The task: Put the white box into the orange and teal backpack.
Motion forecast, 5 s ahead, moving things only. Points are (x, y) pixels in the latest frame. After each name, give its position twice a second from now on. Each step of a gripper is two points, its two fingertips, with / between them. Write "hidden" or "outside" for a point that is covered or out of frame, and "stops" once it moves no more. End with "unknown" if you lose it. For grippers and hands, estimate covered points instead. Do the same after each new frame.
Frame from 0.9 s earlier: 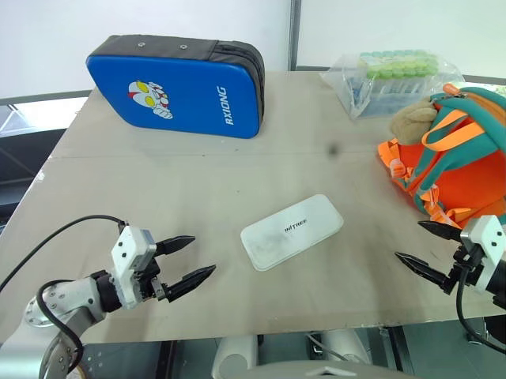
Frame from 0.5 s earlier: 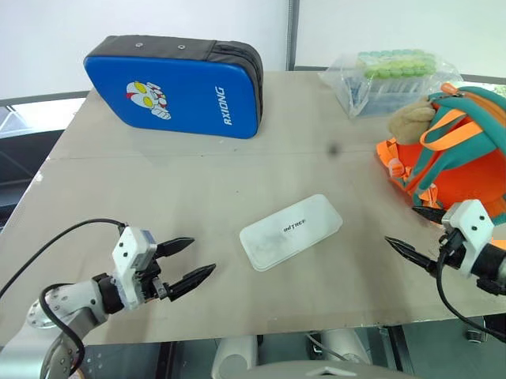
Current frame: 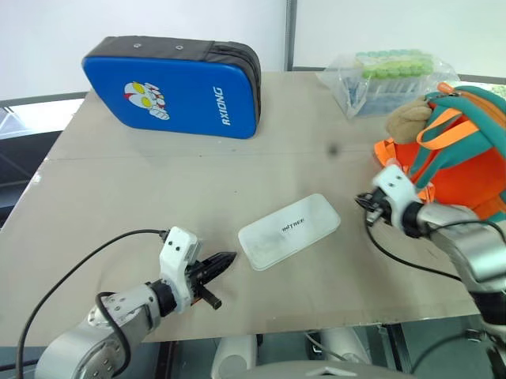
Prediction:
white box: (291, 232) (293, 235) (289, 237) (278, 238) (274, 231) (269, 200) (269, 171) (263, 163) (264, 167) (220, 126) (180, 98)
orange and teal backpack: (454, 157) (454, 157) (454, 157) (454, 157) (454, 157) (454, 157) (468, 144) (459, 154) (454, 153) (391, 149) (334, 152)
beige plush zipper charm: (412, 122) (412, 122) (412, 122) (412, 122) (412, 122) (412, 122) (461, 105) (426, 119) (414, 120) (338, 135) (286, 163)
left gripper: (236, 253)/(233, 253) (242, 232)/(240, 230) (251, 240)/(244, 241) (263, 243)/(251, 246) (264, 231)/(257, 236) (256, 200)/(251, 205) (257, 171)/(252, 178) (251, 163)/(247, 170) (252, 167)/(247, 174) (212, 131)/(209, 139) (174, 106)/(172, 116)
right gripper: (355, 200)/(358, 196) (341, 220)/(343, 217) (338, 226)/(340, 223) (327, 231)/(330, 228) (333, 225)/(336, 221) (387, 184)/(422, 180) (407, 144)/(437, 125) (398, 184)/(440, 178) (423, 152)/(436, 144) (366, 148)/(376, 146) (322, 162)/(327, 162)

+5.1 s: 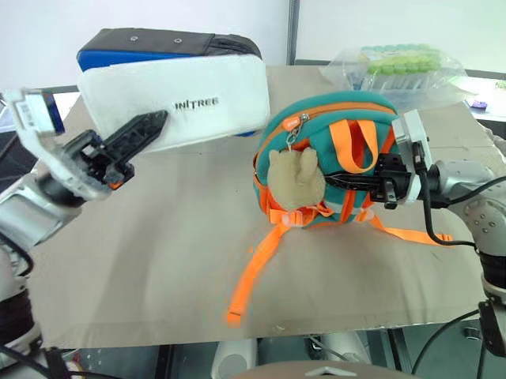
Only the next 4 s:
white box: (176, 103) (199, 131) (261, 140) hidden hidden hidden hidden hidden hidden
orange and teal backpack: (327, 158) (330, 155) (331, 157) (323, 152) (322, 151) (322, 147) (325, 147) (329, 146) (334, 151)
beige plush zipper charm: (296, 178) (302, 180) (299, 179) (274, 161) (290, 167) (284, 157) (269, 168) (253, 179) (240, 186)
left gripper: (168, 111)/(166, 122) (197, 145)/(191, 149) (270, 160)/(264, 146) (260, 156)/(255, 137) (282, 167)/(267, 165) (284, 145)/(276, 150) (270, 158)/(261, 159) (255, 171)/(246, 169) (247, 178)/(227, 170)
right gripper: (323, 178)/(327, 176) (328, 171)/(331, 170) (328, 169)/(332, 168) (319, 164)/(323, 163) (315, 160)/(319, 159) (316, 142)/(321, 143) (327, 145)/(332, 145) (338, 148)/(343, 147) (343, 168)/(348, 166)

